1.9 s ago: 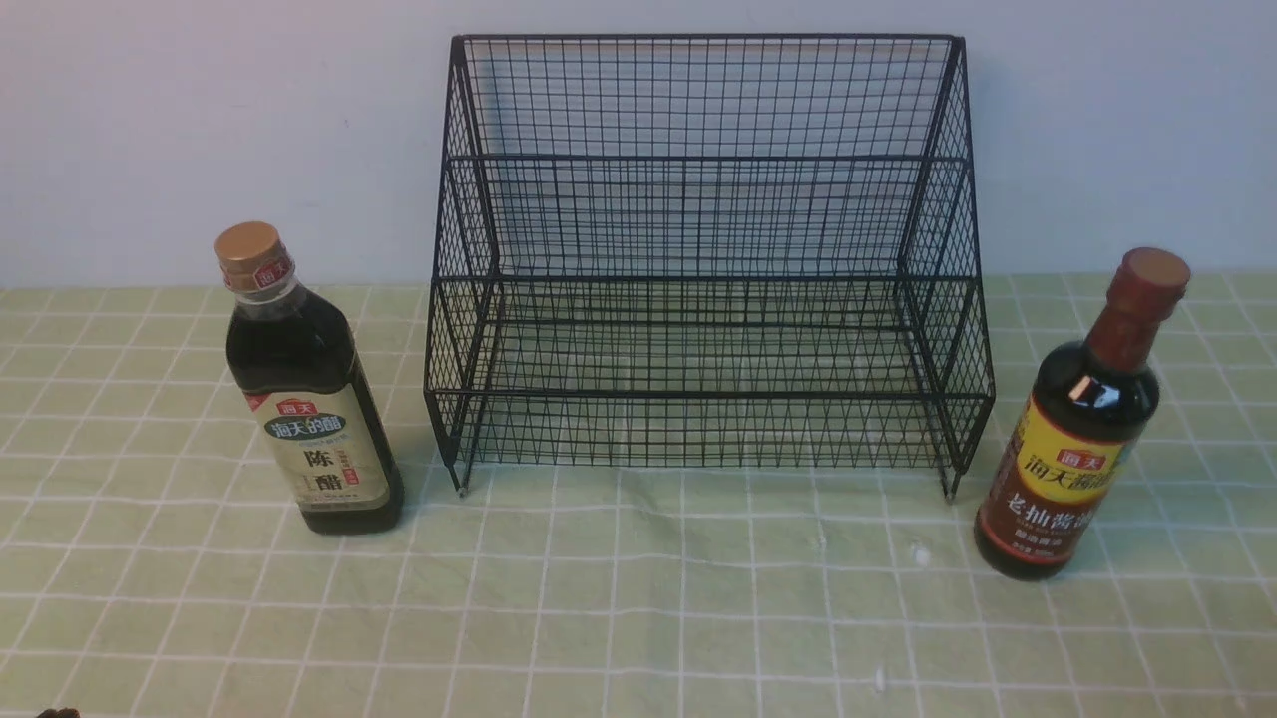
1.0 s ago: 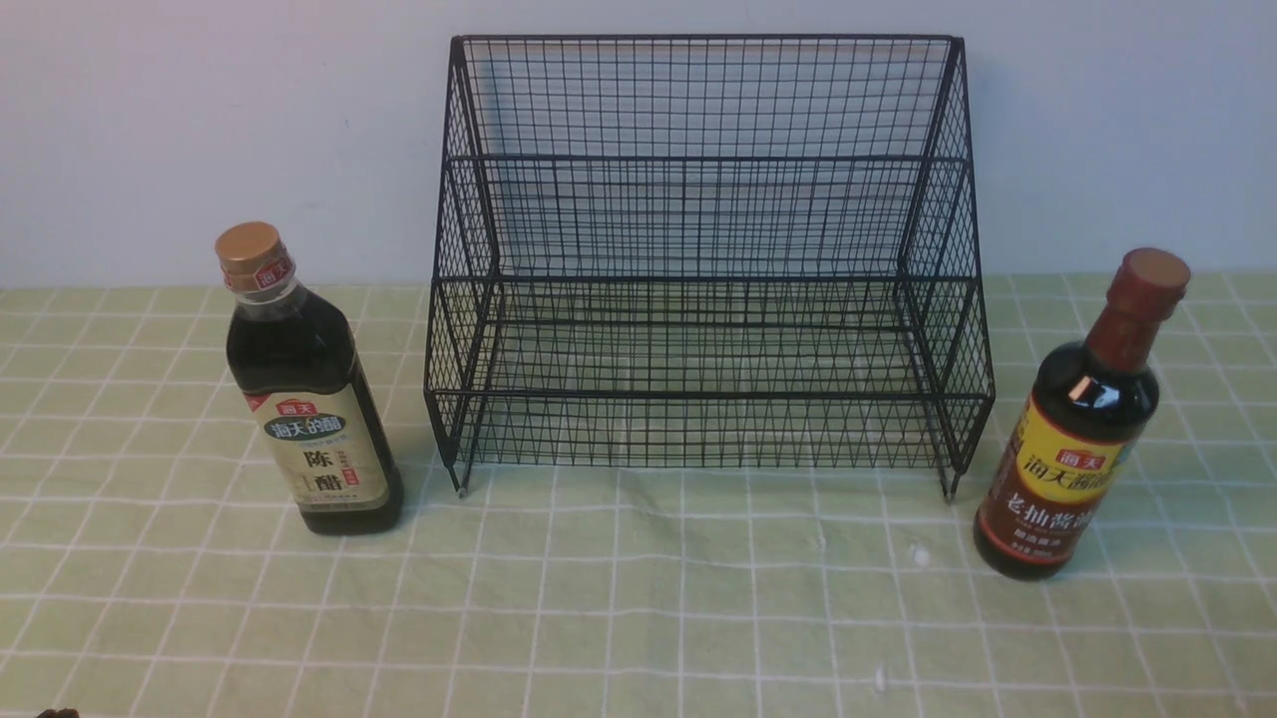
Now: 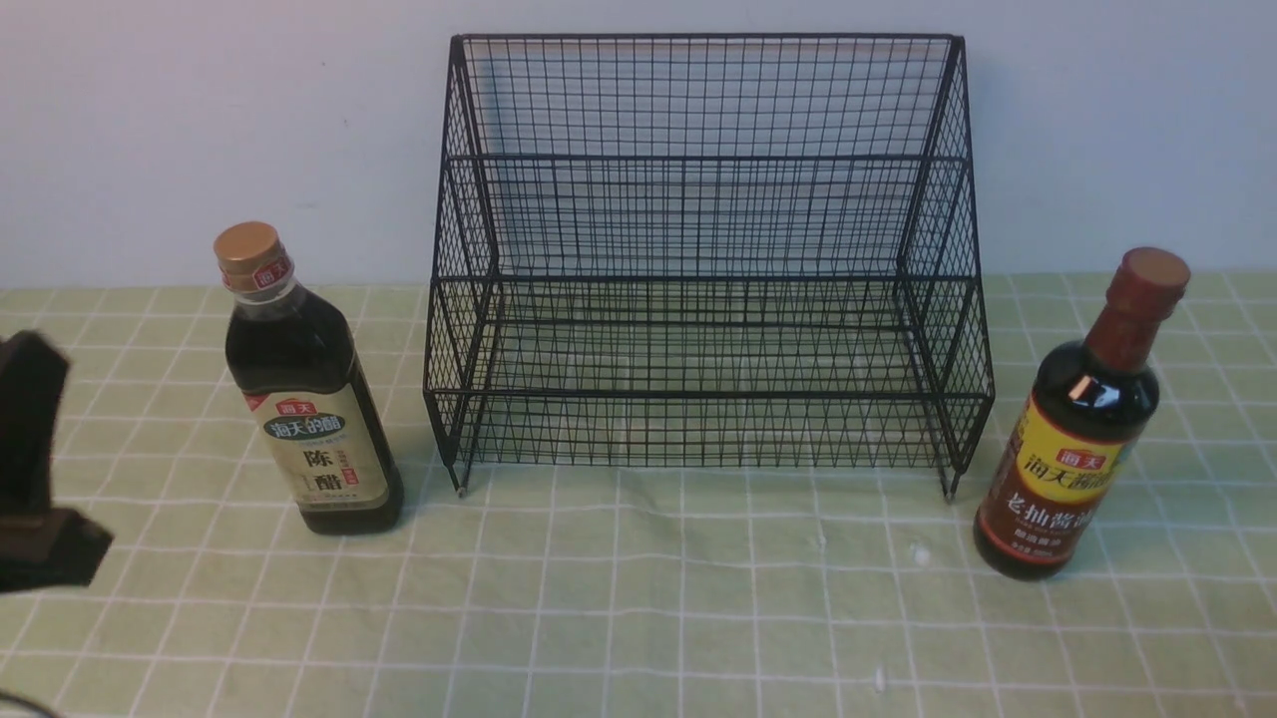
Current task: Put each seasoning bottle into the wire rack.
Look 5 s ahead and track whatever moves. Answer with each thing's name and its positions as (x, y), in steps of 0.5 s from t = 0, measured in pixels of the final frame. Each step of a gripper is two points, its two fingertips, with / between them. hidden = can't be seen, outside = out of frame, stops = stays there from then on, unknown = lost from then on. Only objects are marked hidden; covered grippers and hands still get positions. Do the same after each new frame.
vinegar bottle with beige label: (309, 389) (309, 389) (308, 389) (278, 342) (226, 153) (431, 101) (518, 155) (526, 216) (543, 219) (561, 225) (553, 223)
robot's left gripper: (11, 351)/(42, 351) (196, 204)/(310, 232) (221, 233)/(319, 237) (215, 200)/(271, 202) outside outside outside (511, 44)/(557, 41) (502, 27)/(570, 21) outside (342, 273)/(342, 273)

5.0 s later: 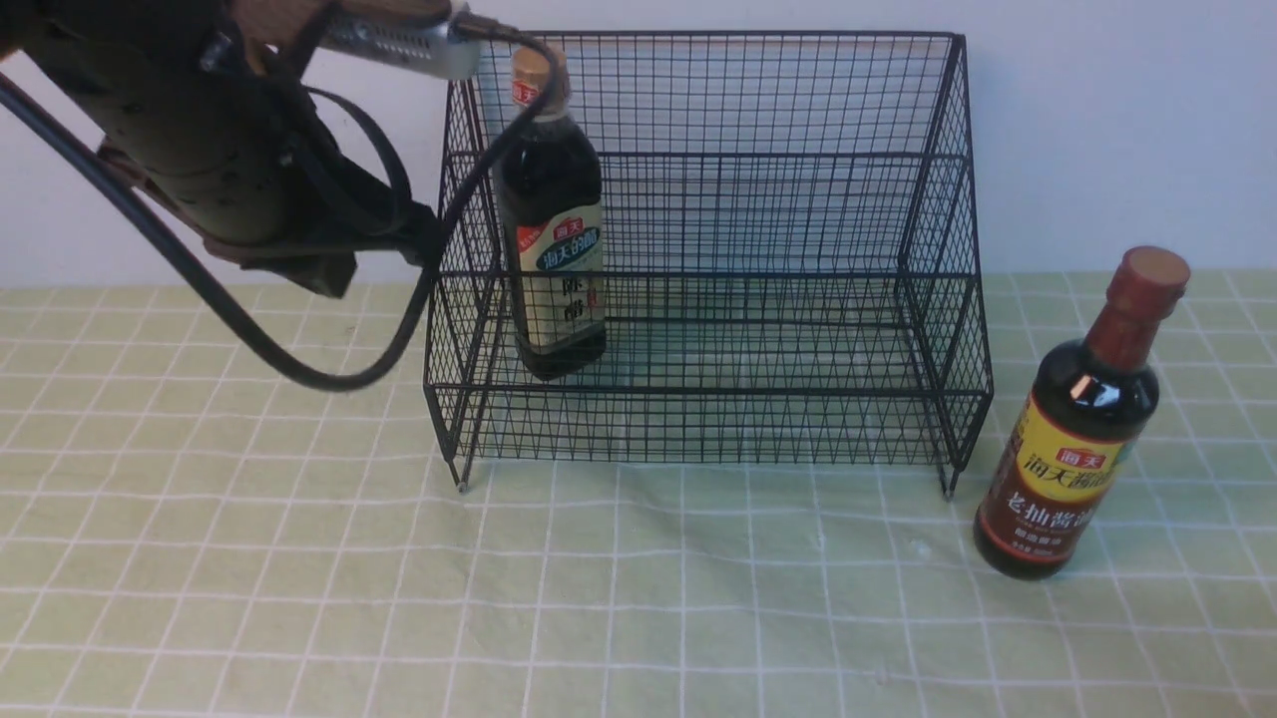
robot's left gripper: (342, 273)/(342, 273) (524, 266)/(524, 266) (562, 264)/(562, 264) (531, 259)/(531, 259) (448, 194)/(448, 194) (160, 120)/(160, 120) outside outside outside outside outside

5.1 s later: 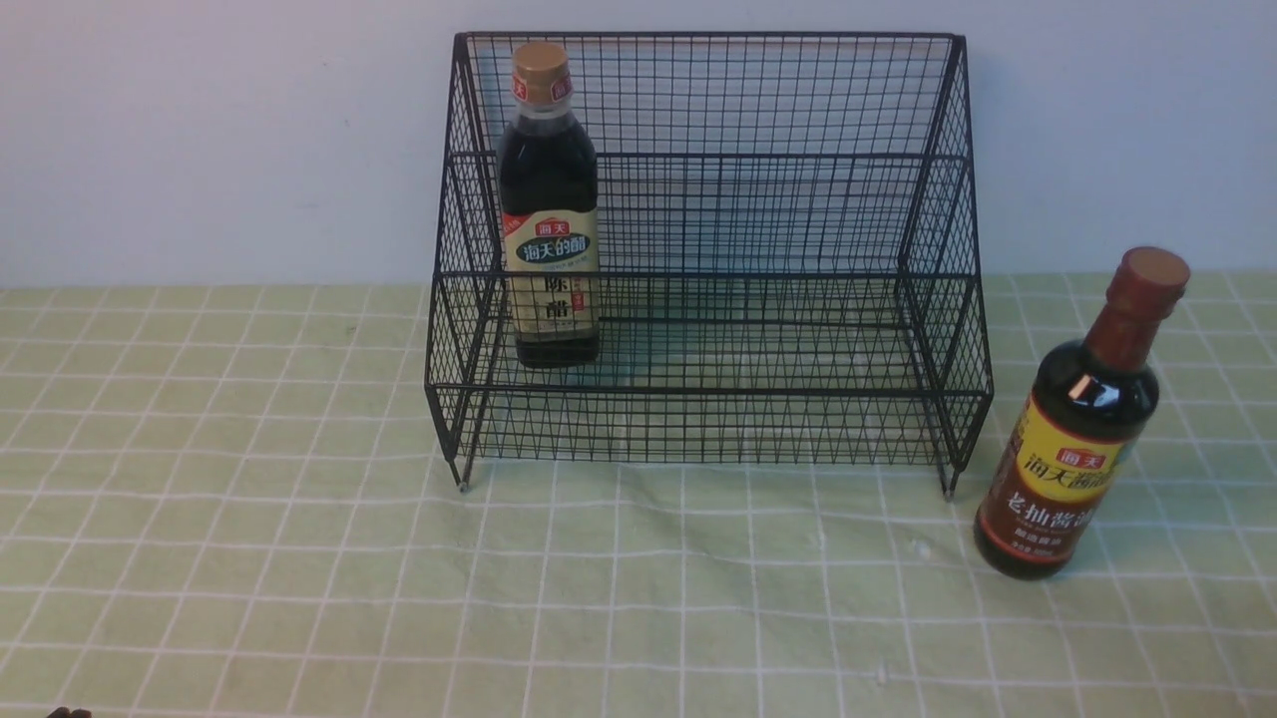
soy sauce bottle with yellow and brown label: (1078, 425) (1078, 425) (1078, 425) (1078, 425) (1078, 425) (1183, 415) (1039, 250) (936, 191) (901, 273) (888, 288) (888, 291)
robot's right gripper: outside outside outside (1239, 173)/outside (1067, 295)/(1150, 285) (1177, 272)/(1234, 262) outside (883, 18)/(929, 12) (892, 140)/(937, 134) (877, 124)/(949, 112) (1201, 114)/(1259, 102)

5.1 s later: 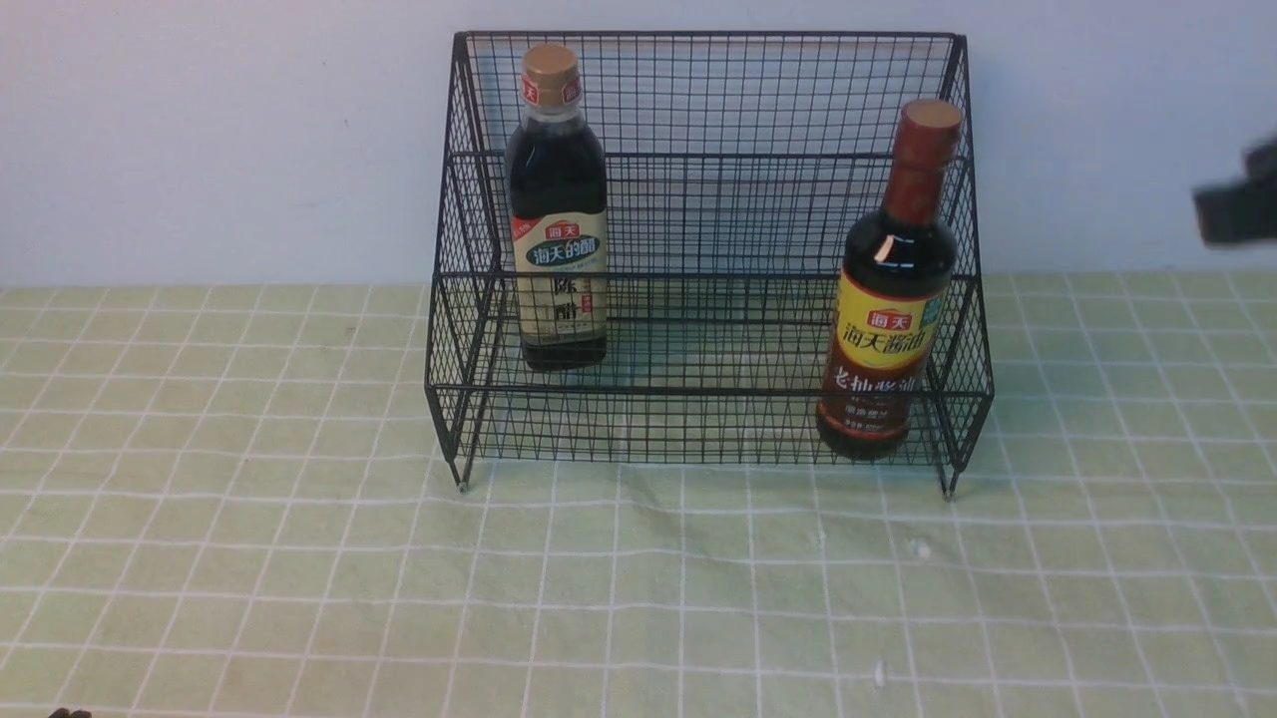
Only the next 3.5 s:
robot's right gripper: (1264, 184)/outside outside outside outside outside stops

